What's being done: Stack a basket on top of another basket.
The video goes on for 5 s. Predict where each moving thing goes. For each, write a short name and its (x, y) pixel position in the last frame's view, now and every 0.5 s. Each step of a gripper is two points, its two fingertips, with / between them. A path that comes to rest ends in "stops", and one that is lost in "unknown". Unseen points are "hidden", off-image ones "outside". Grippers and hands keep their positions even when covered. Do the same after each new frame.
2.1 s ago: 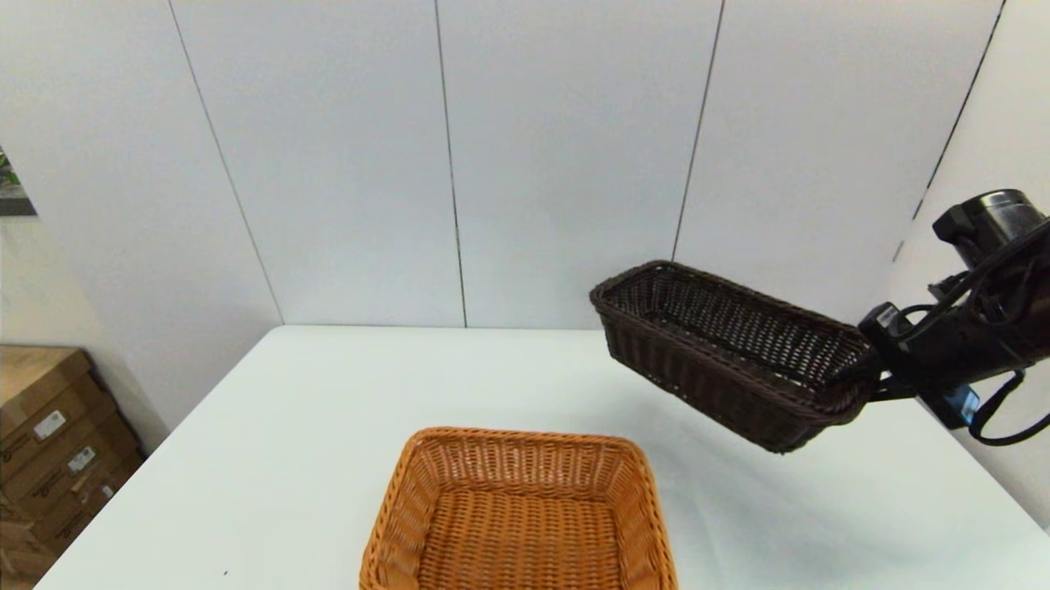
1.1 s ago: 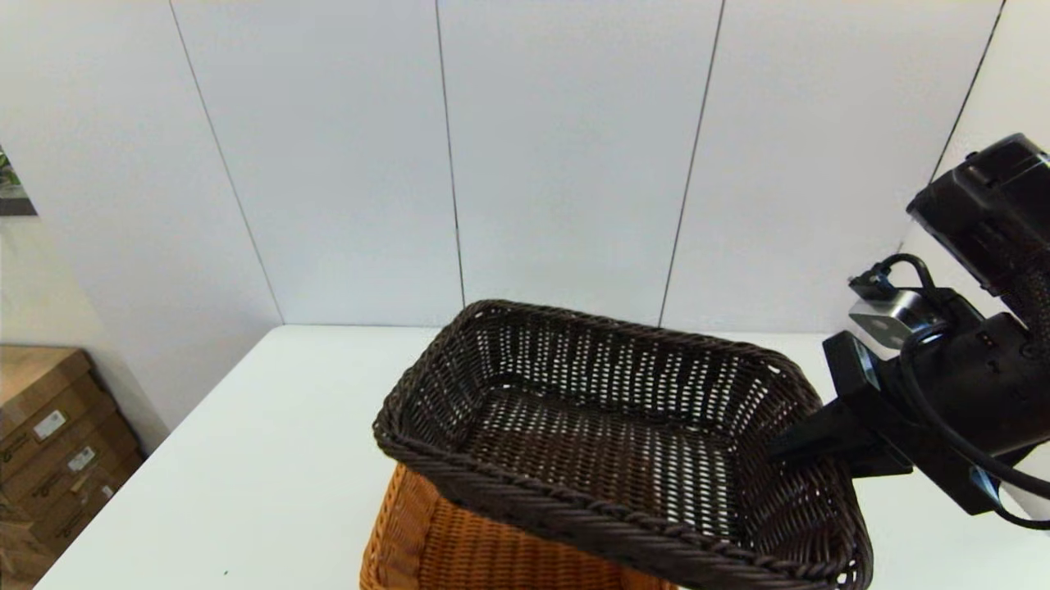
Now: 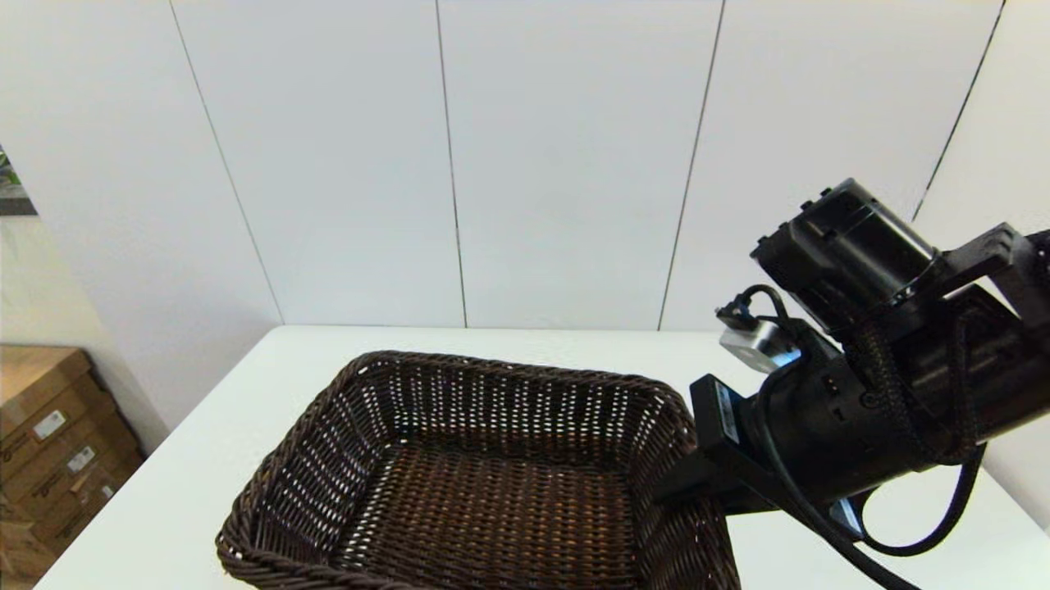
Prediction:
dark brown wicker basket: (489, 488) (487, 493) (486, 498) (495, 491) (504, 484) (504, 484) (506, 484) (513, 480) (512, 483) stops
robot's right gripper: (656, 500)/(669, 509) (637, 508)/(649, 515) (627, 494)/(639, 502) (638, 482)/(650, 489) (636, 480)/(647, 487) (633, 479)/(644, 486) (633, 479)/(644, 486) (640, 474)/(651, 481) (642, 483)/(654, 489) (639, 485)/(651, 491) (637, 489)/(648, 495)

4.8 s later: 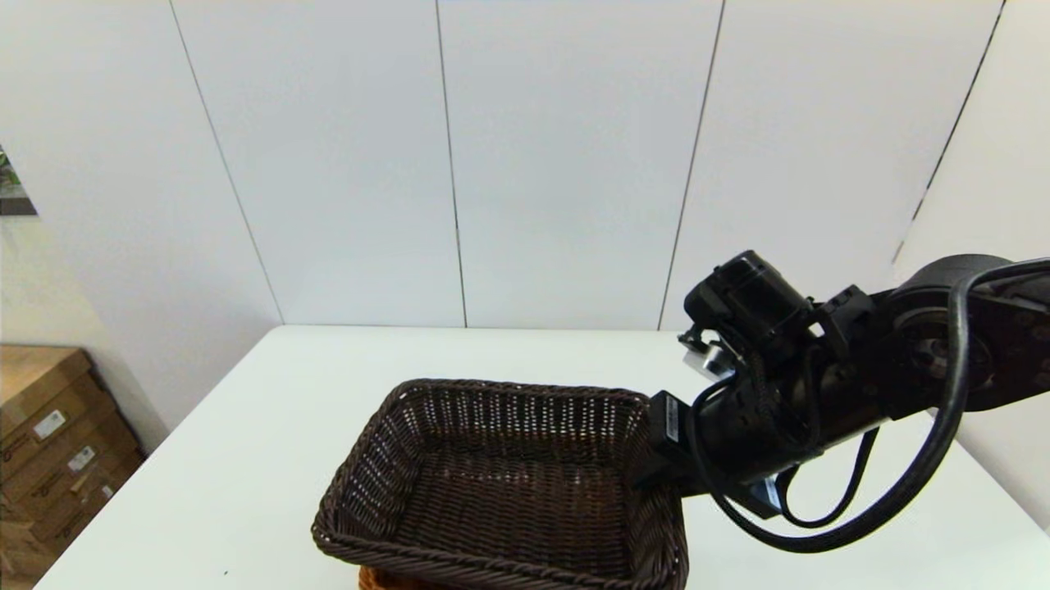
robot's right gripper: (636, 485)/(647, 492) (639, 497)/(650, 504) (636, 499)/(647, 505) (639, 506)/(650, 512) (631, 493)/(641, 499) (626, 489)/(636, 495) (622, 490)/(632, 495) (622, 493)/(632, 498) (622, 493)/(638, 501) (604, 482)/(659, 509) (597, 469)/(667, 504)

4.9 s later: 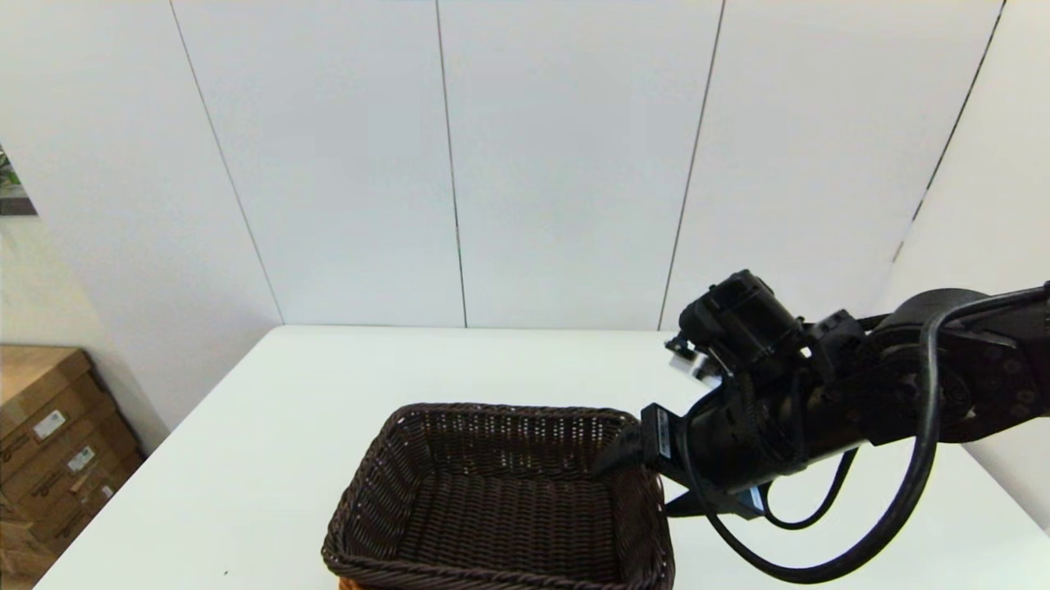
robot's right gripper: (597, 472)/(666, 507) (610, 446)/(686, 468) (642, 378)/(722, 380) (754, 311)/(844, 286) (955, 383)/outside outside outside outside outside outside outside

